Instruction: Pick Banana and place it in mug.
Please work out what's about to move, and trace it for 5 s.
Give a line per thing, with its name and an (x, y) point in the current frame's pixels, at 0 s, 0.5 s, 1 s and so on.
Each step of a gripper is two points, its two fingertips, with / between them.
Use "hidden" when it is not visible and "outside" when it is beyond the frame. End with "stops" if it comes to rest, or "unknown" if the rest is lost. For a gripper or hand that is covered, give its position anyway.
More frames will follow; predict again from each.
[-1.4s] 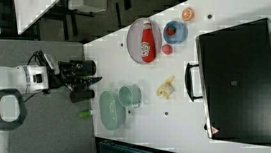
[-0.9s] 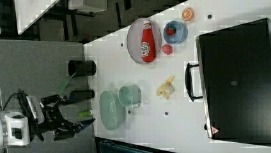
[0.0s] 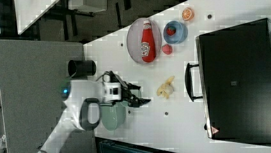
peeled yellow toy banana: (166, 88) (166, 88) (158, 88) (138, 87) (118, 85) (100, 88) (97, 94) (110, 97) (122, 99) (128, 98) (128, 98)
robot gripper: (151, 100)/(141, 87) (165, 98)/(157, 87) (166, 96)/(159, 87) (147, 93)/(139, 87) (127, 91)/(119, 86) (109, 93)/(100, 90) (105, 99)/(96, 96) (116, 103)/(108, 97) (125, 105)/(117, 97) (122, 103)/(114, 92) (111, 102)/(102, 88)

